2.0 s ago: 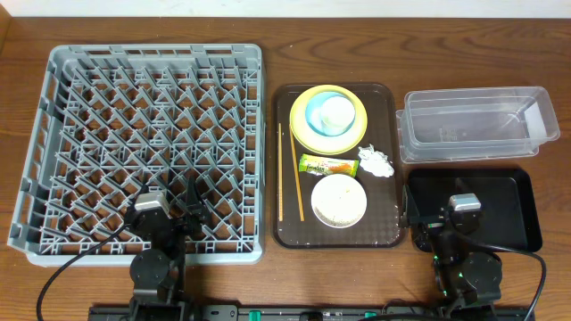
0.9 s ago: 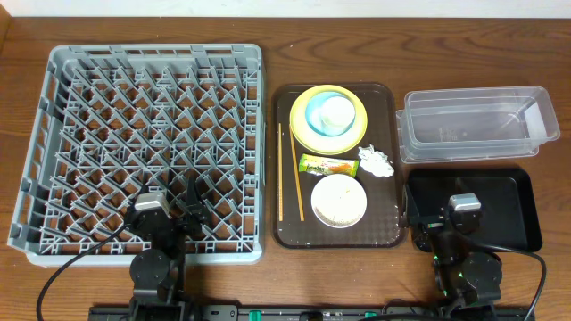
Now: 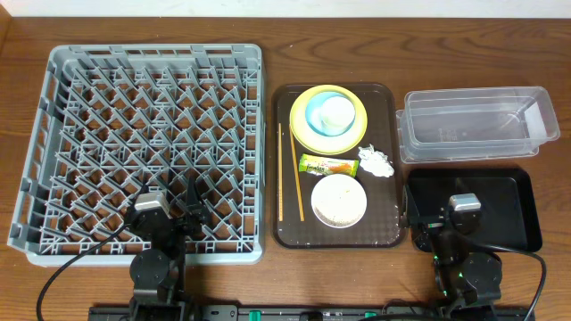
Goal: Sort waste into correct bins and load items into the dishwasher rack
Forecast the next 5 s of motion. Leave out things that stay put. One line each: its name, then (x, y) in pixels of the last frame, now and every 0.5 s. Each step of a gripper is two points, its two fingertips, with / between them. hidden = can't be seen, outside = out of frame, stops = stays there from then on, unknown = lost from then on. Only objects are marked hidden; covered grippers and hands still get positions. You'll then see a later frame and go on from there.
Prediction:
robot's left gripper: (147, 187)/(189, 178) (147, 187)/(189, 178) (147, 187)/(189, 178) (147, 187)/(189, 178) (147, 187)/(189, 178) (166, 184)/(208, 182) (166, 159)/(211, 154) (180, 143)/(223, 129) (187, 165)/(220, 153) (168, 209)/(208, 200) (174, 231)/(212, 220)
robot's right gripper: (406, 184)/(454, 180) (406, 184)/(454, 180) (406, 184)/(454, 180) (406, 184)/(454, 180) (406, 184)/(454, 180) (406, 184)/(454, 180) (406, 184)/(454, 180) (406, 184)/(454, 180) (407, 184)/(455, 180) (400, 189)/(445, 185) (421, 149)/(476, 145)

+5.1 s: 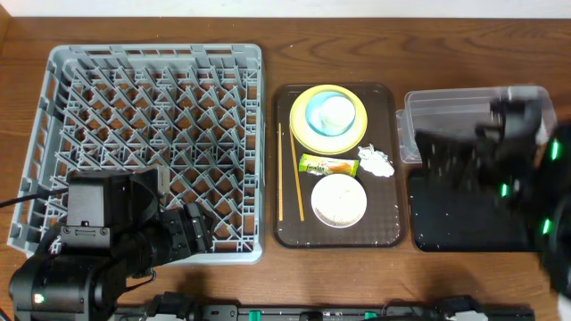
white bowl: (339, 201) (339, 201) (339, 201) (339, 201) (341, 202) (344, 202) (349, 204) (374, 201) (450, 189) (476, 187) (477, 190)
rice and food scraps: (339, 201) hidden hidden hidden hidden hidden hidden hidden (443, 192) hidden (476, 211)
robot's left gripper: (174, 231)/(213, 220) (173, 227)/(214, 214) (172, 223)/(215, 209) stops
robot's right gripper: (416, 124)/(470, 119) (360, 164)/(368, 163) (314, 204)/(325, 200) (313, 206)/(321, 204) (316, 210)/(319, 209) (321, 215)/(323, 215) (323, 215)/(323, 215) (353, 193)/(353, 193) (432, 175)/(432, 175) (472, 174)/(472, 174) (482, 185)/(482, 185)

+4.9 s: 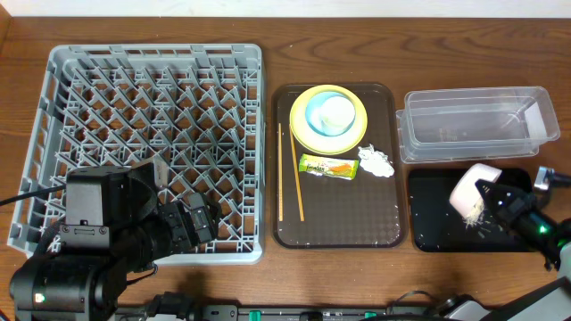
white bowl: (475, 190) (485, 191) (495, 192) (506, 193) (469, 156) (371, 169) (325, 199) (344, 209) (359, 218) stops
rice and food scraps: (476, 210) (478, 214) (481, 218) (484, 222) stops
robot's right gripper: (478, 183)/(478, 183) (511, 190)/(511, 190) (517, 192)/(517, 192) (517, 192)/(517, 192) (478, 145)/(478, 145) (342, 170)/(342, 170) (299, 207)/(299, 207) (320, 218)/(320, 218) (334, 226)/(336, 225) (330, 213)/(340, 208) (322, 186)/(343, 175)

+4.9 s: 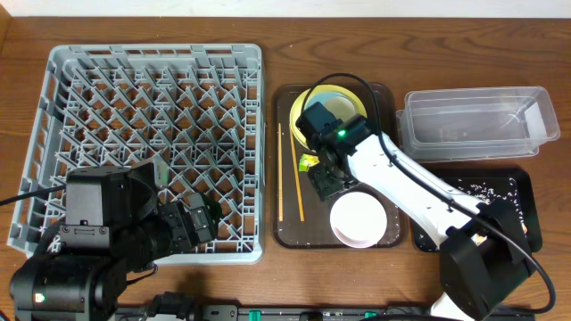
green and yellow snack wrapper: (328, 166) (328, 166) hidden hidden hidden hidden (459, 131) (444, 133) stops
robot's right gripper: (324, 188)/(348, 177) (323, 182)/(340, 172) (334, 177)/(335, 177) (333, 154)/(333, 154) (414, 127)/(414, 127) (460, 117)/(460, 117) (445, 120)/(445, 120) (436, 111)/(459, 129) (404, 135)/(427, 139) (361, 165)/(389, 161) (368, 170)/(371, 169)

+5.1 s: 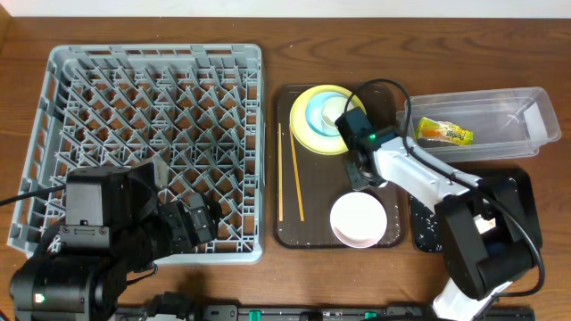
crumpled white napkin: (375, 171) (446, 68) (505, 136) (480, 132) (465, 130) (464, 132) stops
robot's left gripper: (170, 224)/(217, 208) (170, 224)/(217, 208) (170, 224)/(217, 208) (170, 224)/(217, 208) (170, 224)/(217, 208) (170, 224)/(217, 208) (171, 218)/(218, 203) (173, 192)/(218, 175) (261, 157)/(289, 154) (285, 160)/(307, 160) (296, 162)/(298, 162)
robot's right gripper: (373, 175)/(373, 175) (459, 91)/(459, 91) (501, 129)/(501, 129) (481, 107)/(503, 130) (508, 100)/(534, 121) (425, 101)/(471, 110) stops

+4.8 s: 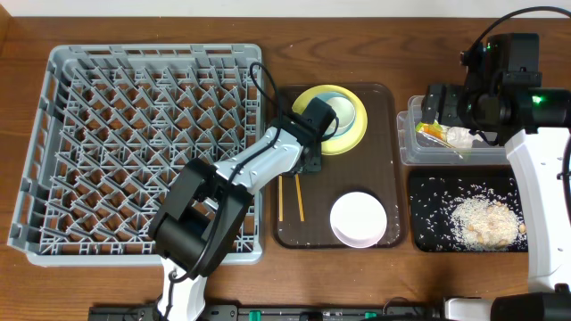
wooden chopstick: (296, 173) (297, 176) (280, 159) (263, 142) (246, 126) stops
yellow plate: (328, 119) (337, 119) stops
light blue bowl: (330, 114) (339, 112) stops
small white cup: (337, 113) (344, 113) (344, 113) (344, 113) (344, 113) (344, 113) (344, 113) (344, 113) (347, 113) stops
robot's left gripper: (289, 163)/(305, 163) (296, 158)/(297, 158) (256, 99)/(257, 99) (240, 87)/(241, 87) (224, 97)/(253, 97) (245, 161)/(251, 161) (281, 198)/(287, 198) (273, 179)/(287, 180) (274, 177)/(286, 178) (274, 170)/(286, 171) (276, 175)/(287, 175)

